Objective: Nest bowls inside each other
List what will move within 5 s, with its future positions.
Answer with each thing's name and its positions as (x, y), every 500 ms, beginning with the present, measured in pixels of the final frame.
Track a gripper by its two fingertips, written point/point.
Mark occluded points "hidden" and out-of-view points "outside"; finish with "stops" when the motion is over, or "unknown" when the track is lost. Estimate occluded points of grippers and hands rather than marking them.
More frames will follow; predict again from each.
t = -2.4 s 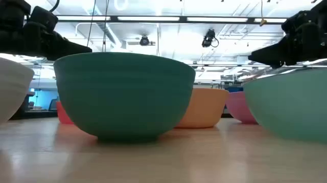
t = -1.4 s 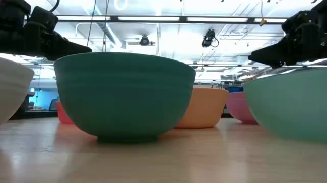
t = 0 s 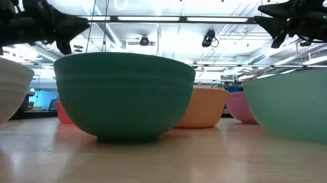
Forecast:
light green bowl: (314, 105) (314, 105) (314, 105) (314, 105) (314, 105) (314, 105) (314, 105) (314, 105) (297, 75) (276, 39) (255, 2)
robot's left gripper: (90, 23)/(88, 18) (94, 19)/(93, 15) (101, 54)/(99, 54) (76, 67)/(73, 68) (76, 69)/(73, 69) (72, 70)/(68, 72) (65, 85)/(59, 87) (67, 84)/(62, 86) (82, 64)/(78, 65) (95, 20)/(94, 19) (93, 11)/(92, 9)
robot's right gripper: (256, 9)/(252, 17) (248, 16)/(247, 22) (247, 46)/(247, 49) (290, 33)/(289, 37) outside outside outside outside outside (323, 106)/(323, 106) (237, 18)/(237, 18)

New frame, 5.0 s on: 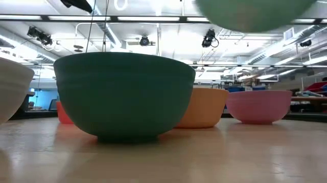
light green bowl: (255, 2) (138, 12) (95, 45) (89, 74) hidden hidden hidden hidden hidden hidden hidden
light orange bowl: (196, 108) (196, 108) (196, 108) (196, 108) (196, 108) (196, 108) (196, 108) (196, 108) (196, 108) (196, 108) (154, 51)
robot's left gripper: (93, 11)/(92, 9) outside outside outside outside outside outside (86, 7)/(85, 2) (86, 12)/(86, 7) stops
robot's right gripper: (237, 18)/(237, 18) (146, 24)/(146, 24) (107, 58)/(107, 58) (107, 74)/(108, 74) (104, 72)/(111, 74) (112, 69)/(117, 69) (193, 48)/(194, 50) (203, 79)/(207, 81) (201, 99)/(205, 99) (197, 105)/(197, 105) (172, 53)/(172, 53)

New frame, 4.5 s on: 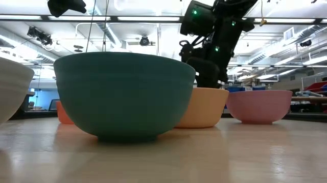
light orange bowl: (196, 108) (154, 51) (112, 38) hidden hidden hidden hidden hidden hidden hidden hidden
gray-blue bowl: hidden hidden hidden hidden hidden hidden hidden hidden hidden (113, 41) (99, 52)
robot's left gripper: (86, 12)/(86, 7) (87, 12)/(87, 7) outside outside outside outside outside outside outside outside outside
robot's right gripper: (197, 105)/(197, 105) (172, 53)/(172, 53) (126, 42)/(126, 42) (110, 74)/(110, 74) (114, 77)/(119, 79) (142, 78)/(146, 78) (153, 96)/(157, 95) (155, 110)/(160, 109) (153, 101)/(153, 101) (123, 46)/(123, 46) (111, 59)/(111, 59)

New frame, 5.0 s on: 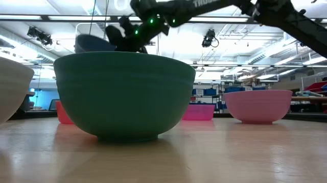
white bowl: (1, 93) (1, 93) (1, 93) (1, 93) (1, 93) (1, 93) (1, 93) (1, 77) (44, 30) (94, 34) hidden
robot's left gripper: outside outside outside (68, 3)/outside outside outside outside outside (56, 14)/(56, 14) (90, 32)/(90, 32) (93, 69)/(94, 69)
robot's right gripper: (111, 59)/(111, 59) (106, 68)/(109, 70) (112, 68)/(119, 72) (177, 45)/(178, 44) outside outside (252, 0)/(253, 4) outside/(253, 3) (249, 1)/(250, 4) outside/(243, 1) outside

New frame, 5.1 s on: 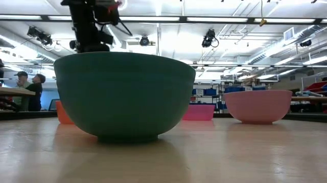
pink bowl: (259, 107) (259, 107) (259, 107) (259, 107) (259, 107) (259, 107) (253, 96) (207, 67) (128, 47) (107, 64) hidden
robot's left gripper: (93, 72)/(93, 72) (88, 77)/(92, 77) (89, 67)/(94, 66) (114, 6)/outside outside outside outside outside outside outside outside
robot's right gripper: outside (240, 6)/(242, 8) (242, 30)/(245, 29) (250, 74)/(253, 73) (241, 79)/(246, 80) (240, 98)/(244, 95) (243, 113)/(243, 112) (170, 40)/(170, 40) (107, 32)/(107, 32) (88, 57)/(90, 58) (110, 44)/(117, 47)

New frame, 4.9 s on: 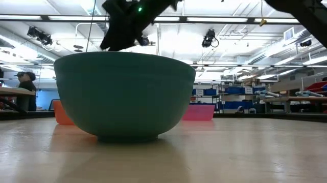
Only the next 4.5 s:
dark green bowl: (124, 97) (124, 97) (124, 97) (124, 97) (118, 82) (107, 58) (115, 19) (115, 19) (108, 51) (102, 70)
robot's left gripper: outside (91, 6)/outside (79, 50)/(78, 39) (89, 60)/(98, 50) (80, 91)/(88, 88) (93, 86)/(93, 85) outside (103, 9)/(103, 9) (99, 47)/(99, 47) (96, 51)/(100, 51)
robot's right gripper: (102, 48)/(108, 52) (188, 17)/(189, 18) outside (264, 9)/(263, 16) (264, 8)/(263, 15) (263, 8)/(262, 15) (259, 8)/(259, 14) (253, 9)/(253, 14) stops

